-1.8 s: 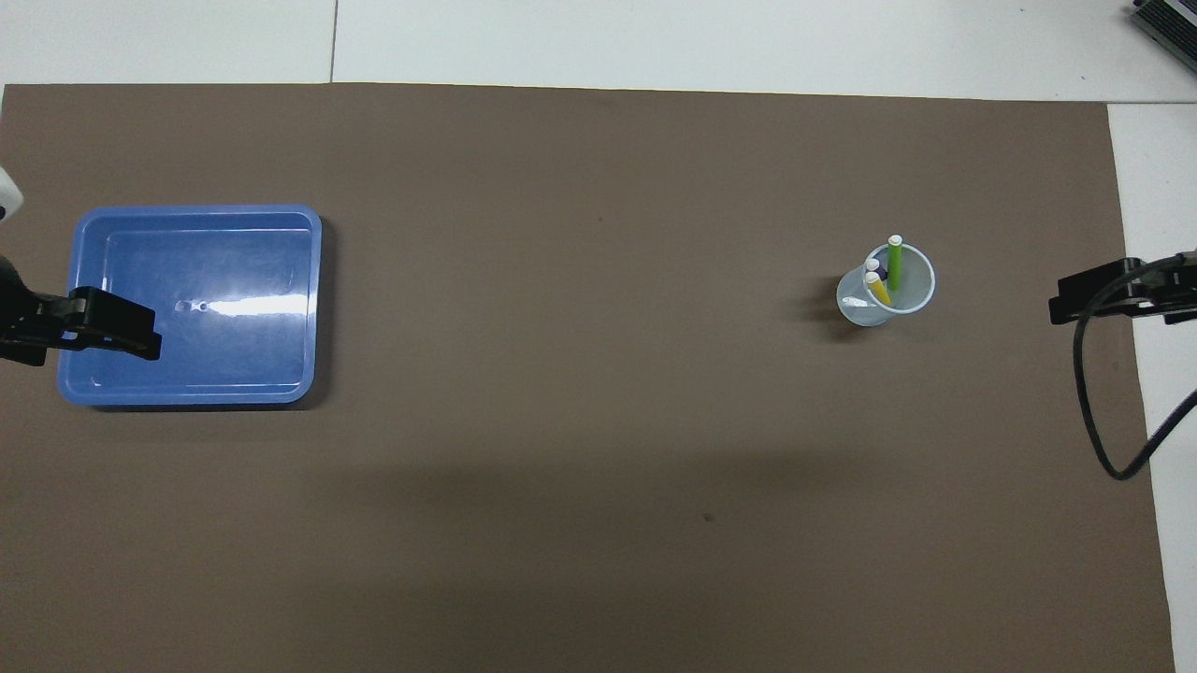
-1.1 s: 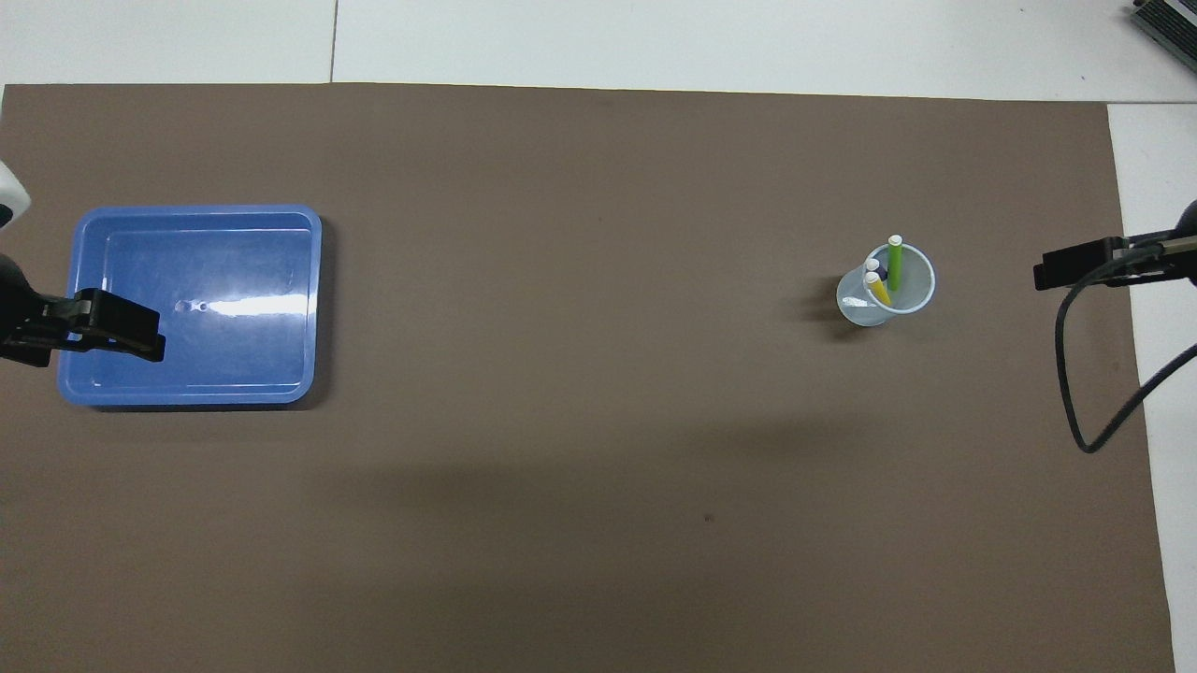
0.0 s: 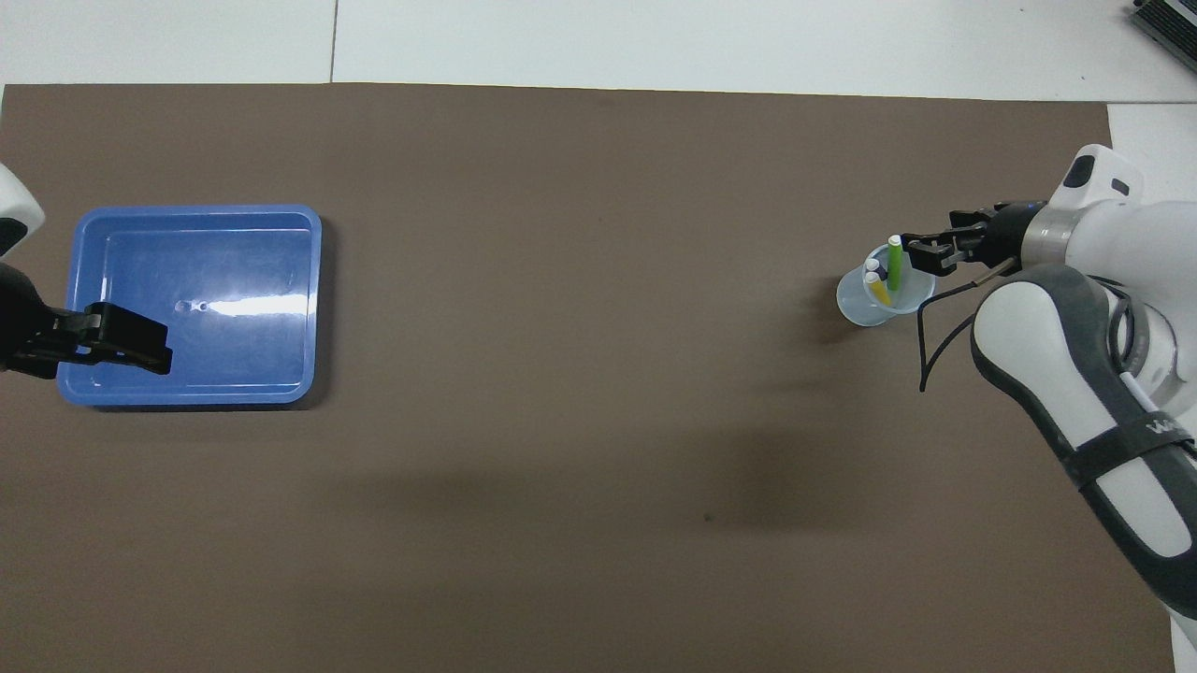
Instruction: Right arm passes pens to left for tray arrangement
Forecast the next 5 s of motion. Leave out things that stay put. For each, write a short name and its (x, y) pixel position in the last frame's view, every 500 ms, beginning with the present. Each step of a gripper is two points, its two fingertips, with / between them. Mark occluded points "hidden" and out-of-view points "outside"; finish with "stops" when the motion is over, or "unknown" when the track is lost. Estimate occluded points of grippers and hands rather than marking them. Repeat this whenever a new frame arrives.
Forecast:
green pen: (894, 271) (894, 271) (894, 271) (894, 271) (894, 271) (893, 270) (895, 264) (911, 239) (920, 205) (788, 224) (648, 267)
robot's left gripper: (159, 360)/(51, 366) (159, 359)/(51, 365) (158, 357)/(50, 363) (183, 359)/(75, 366) (205, 364)/(97, 370) (225, 373)/(118, 378) (228, 379)/(121, 384) (246, 378)/(141, 393) (310, 366)/(214, 408) (400, 344)/(335, 422) (508, 321)/(500, 422)
robot's right gripper: (951, 219)/(905, 241) (934, 223)/(890, 244) (920, 224)/(881, 245) (915, 229)/(883, 247) (911, 230)/(884, 244) (908, 232)/(886, 243) (901, 225)/(890, 230) (931, 189)/(918, 193) (971, 144)/(959, 143) (832, 174)/(823, 165) (684, 231)/(675, 219)

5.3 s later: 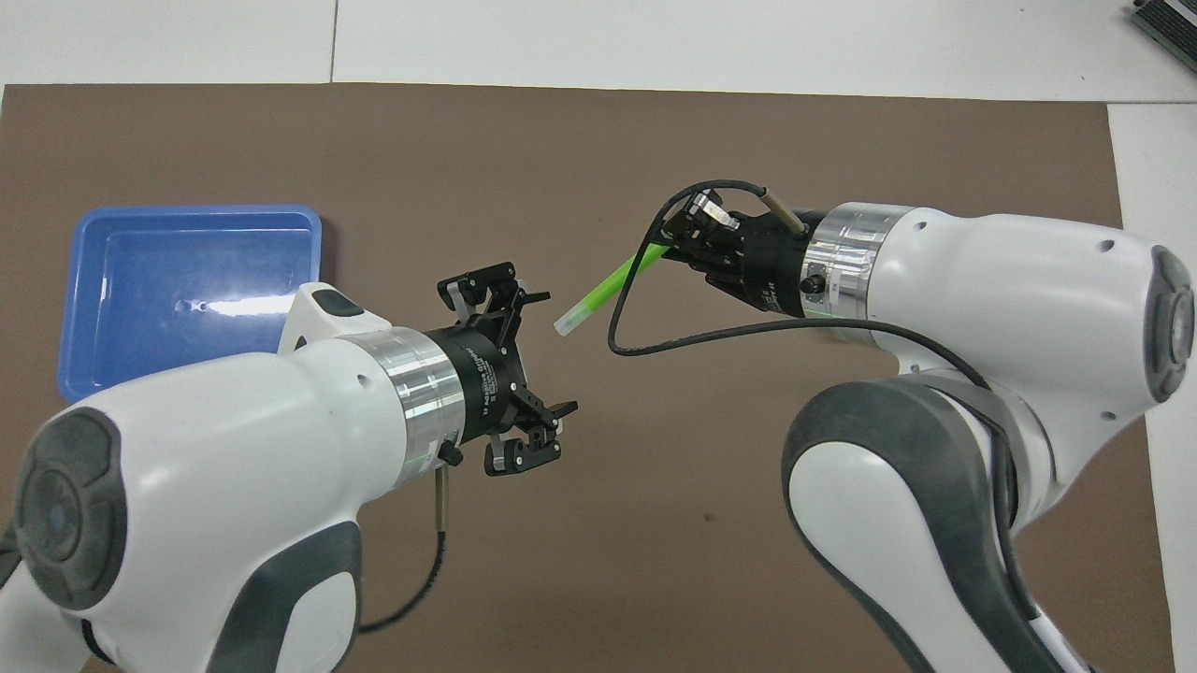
green pen: (612, 288) (595, 305) (589, 307) (589, 307) (592, 311) (593, 316) (598, 323) (610, 342) (476, 339) (343, 336) (234, 336)
robot's left gripper: (539, 297)/(564, 398) (517, 287)/(578, 366) (547, 285)/(605, 358) (562, 291)/(610, 358) (575, 310)/(606, 359) (576, 315)/(588, 332) (581, 320)/(591, 336) (584, 336)/(590, 353) (511, 330)/(509, 347) (340, 299)/(330, 312) (240, 303)/(225, 307)
robot's right gripper: (665, 244)/(655, 233) (644, 257)/(634, 247) (639, 261)/(628, 251) (639, 262)/(628, 252) (640, 266)/(630, 256) (643, 271)/(632, 262) (651, 276)/(626, 254) (715, 269)/(658, 219) (903, 228)/(844, 206) (982, 211)/(922, 254) (921, 217)/(877, 257)

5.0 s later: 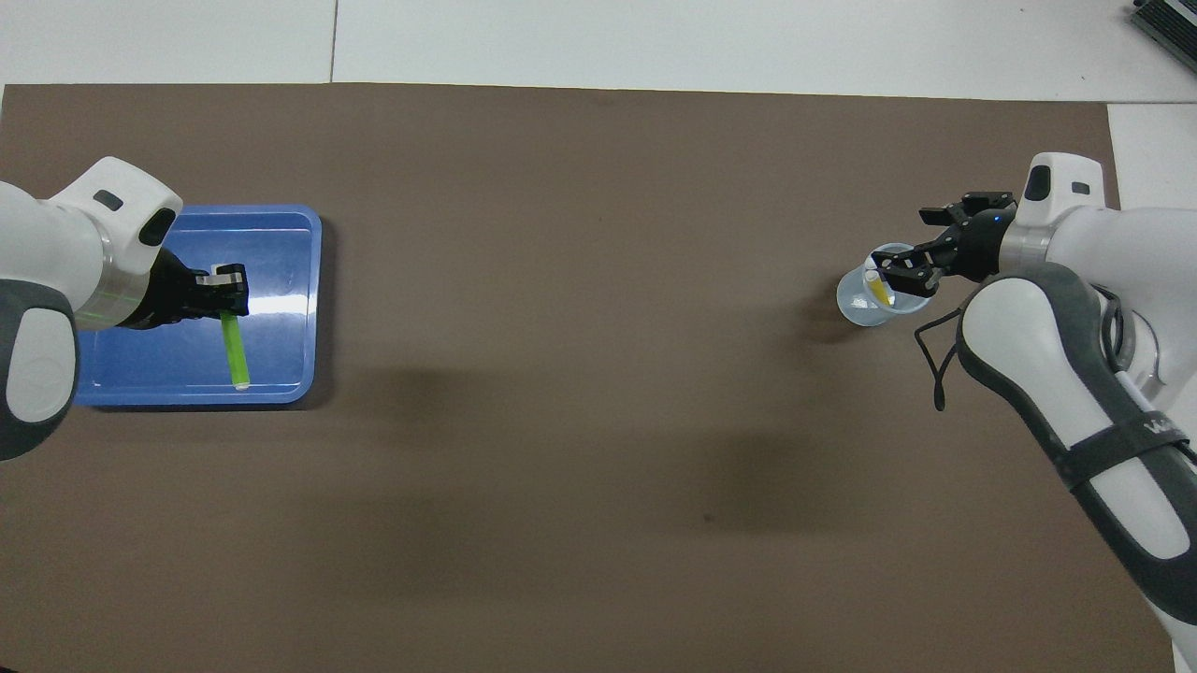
green pen: (234, 336) (225, 319) (242, 312) (253, 306) (259, 305) (260, 305) (260, 305) (260, 305) hidden hidden hidden
purple pen: (879, 282) (880, 282) (884, 281) (887, 278) (887, 278) (884, 280) (881, 282) (881, 282) (884, 280) (888, 277) (901, 267)
robot's left gripper: (240, 303)/(225, 307) (241, 292)/(227, 294) (245, 291)/(232, 292) (264, 285)/(252, 286) (268, 285)/(243, 287) (281, 285)/(216, 290) (256, 278)/(184, 284) (263, 278)/(191, 299) (379, 284)/(310, 320) (432, 298)/(365, 337) (469, 314)/(403, 354)
robot's right gripper: (921, 217)/(877, 257) (908, 214)/(863, 252) (908, 213)/(863, 251) (904, 210)/(860, 245) (924, 195)/(878, 230) (919, 218)/(875, 251) (915, 229)/(872, 260) (909, 228)/(870, 255) (903, 231)/(873, 251) (895, 236)/(878, 248) (900, 225)/(890, 232)

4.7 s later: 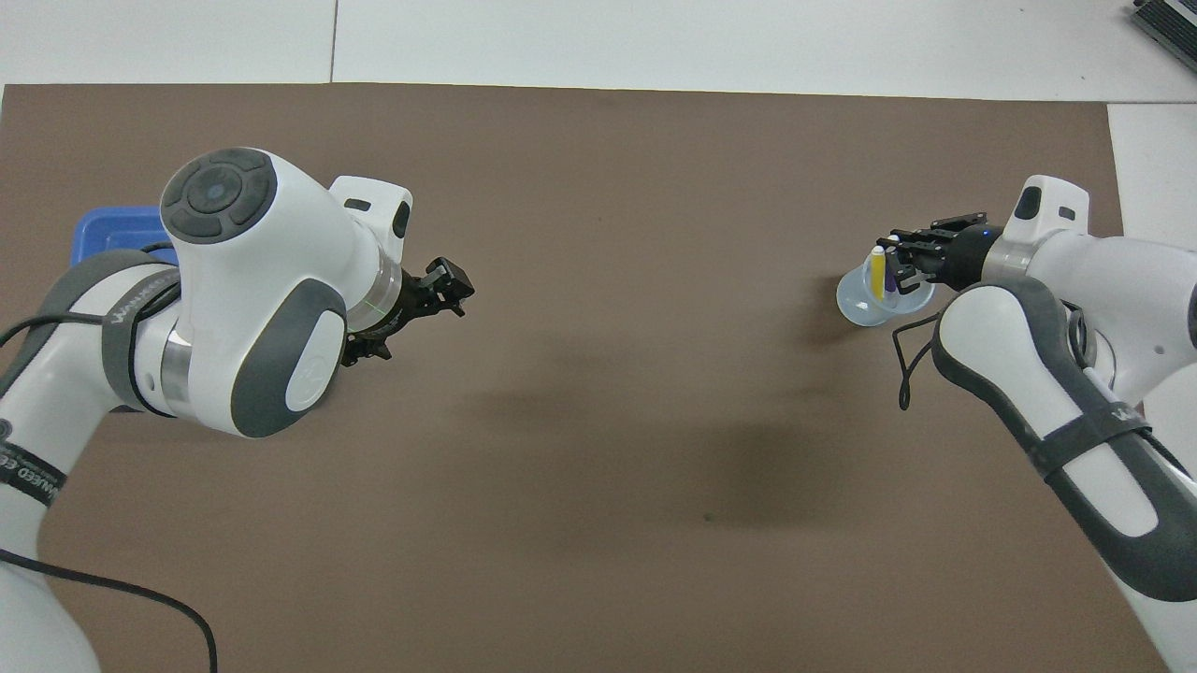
purple pen: (890, 275) (910, 261) (909, 257) (851, 264) (748, 276) (677, 286) (677, 284) (675, 285) (674, 289) (679, 292) (689, 295)
robot's left gripper: (453, 306)/(386, 346) (492, 322)/(427, 366) (530, 327)/(472, 382) (561, 275)/(535, 353) (603, 249)/(616, 336) (620, 266)/(665, 345) (631, 285)/(666, 351) (628, 290)/(659, 349) (629, 296)/(641, 319) (631, 297)/(639, 313) (641, 306)/(648, 322)
robot's right gripper: (891, 238)/(882, 245) (918, 208)/(907, 215) (951, 192)/(938, 198) (894, 221)/(885, 215) (789, 250)/(784, 237) (729, 268)/(726, 254) (732, 264)/(728, 250) (726, 267)/(722, 253) (725, 273)/(721, 259) (726, 272)/(722, 258) (736, 287)/(723, 233)

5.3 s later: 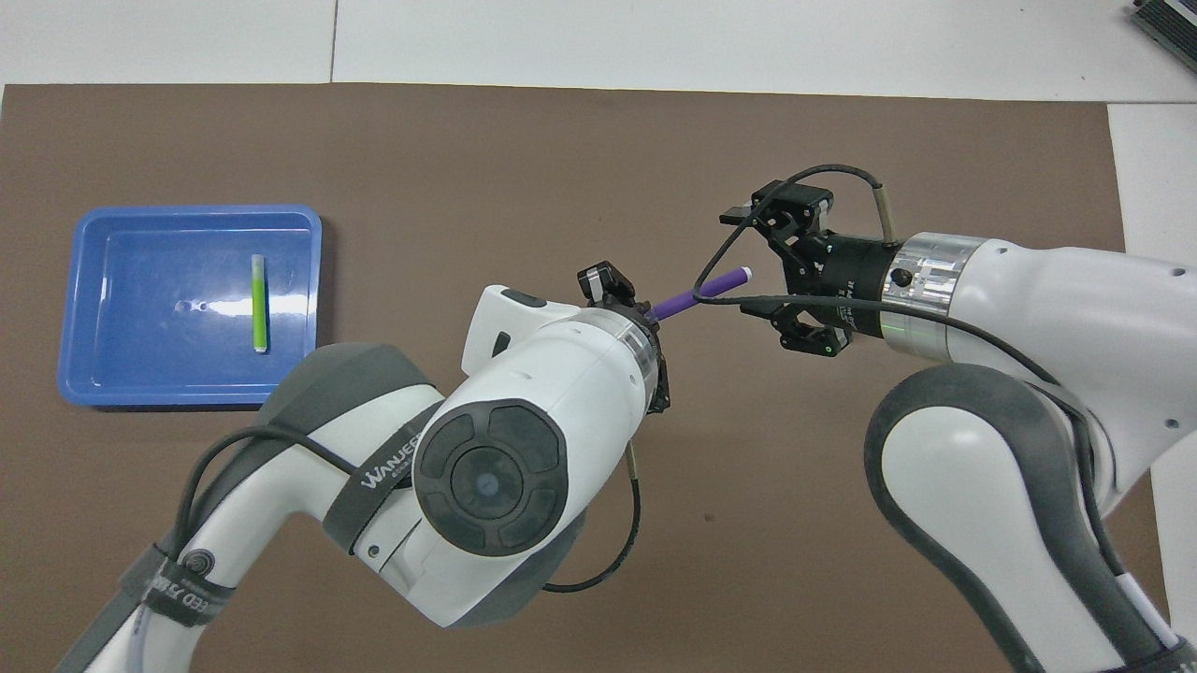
purple pen: (694, 297) (631, 321) (514, 329) (350, 328) (211, 328) (156, 316) (174, 296) (187, 305) stops
robot's left gripper: (640, 306)/(648, 322) (596, 309)/(597, 326) (474, 303)/(469, 319) (316, 290)/(304, 302) (188, 288)/(172, 294) (146, 274)/(130, 274) (182, 256)/(167, 256) (188, 267)/(174, 268) (195, 271)/(179, 272) (214, 255)/(146, 259) (188, 244)/(111, 254)
robot's right gripper: (745, 301)/(727, 219) (777, 293)/(748, 224) (902, 277)/(844, 254) (945, 242)/(876, 245) (922, 228)/(883, 232) (912, 227)/(874, 232) (899, 229)/(880, 231) (900, 221)/(900, 221) (922, 217)/(921, 217) (931, 235)/(895, 249) (918, 227)/(883, 246)

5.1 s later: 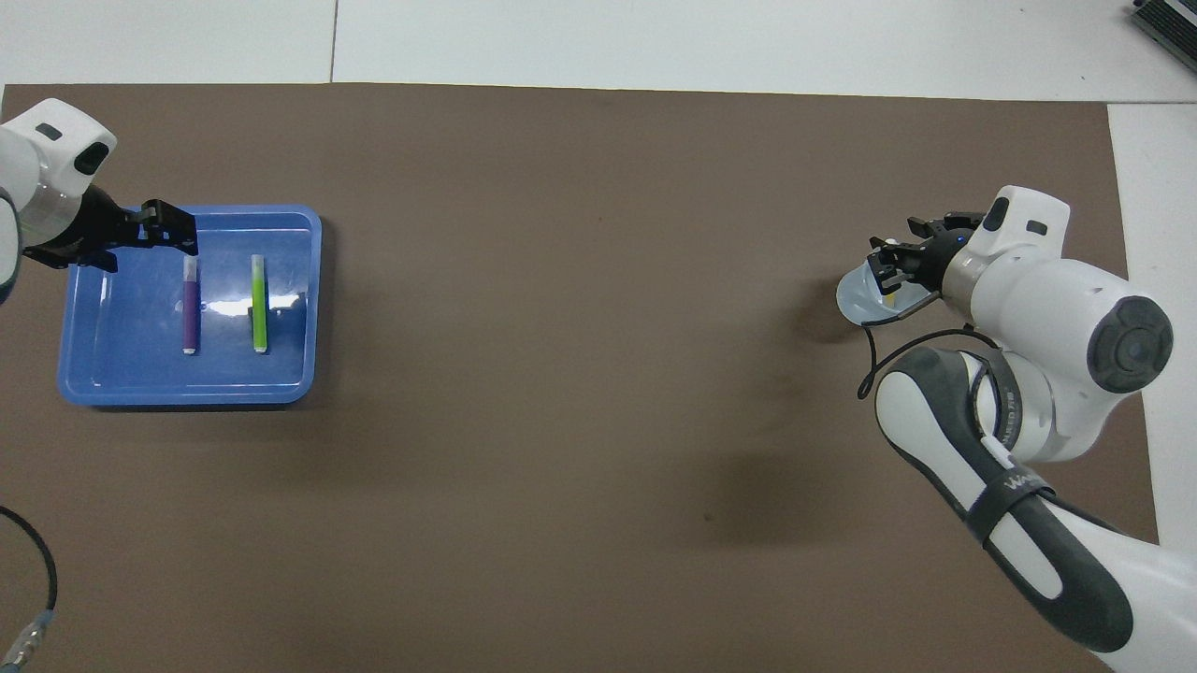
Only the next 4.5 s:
yellow pen: (890, 279) (890, 279) (890, 279) (892, 276) (900, 271) (864, 265) (804, 261) (727, 265) (712, 264) (713, 269)
robot's left gripper: (188, 245)/(112, 262) (249, 253)/(191, 311) (362, 279)/(314, 350) (454, 268)/(431, 351) (532, 272)/(528, 358) (582, 246)/(612, 331) (601, 222)/(661, 294) (649, 251)/(703, 323) (665, 261)/(703, 321) (667, 273)/(694, 317)
robot's right gripper: (909, 223)/(874, 242) (896, 224)/(862, 242) (894, 231)/(867, 245) (887, 233)/(875, 239) (906, 210)/(893, 214) (928, 194)/(916, 191) (857, 224)/(851, 213) (763, 240)/(758, 226) stops

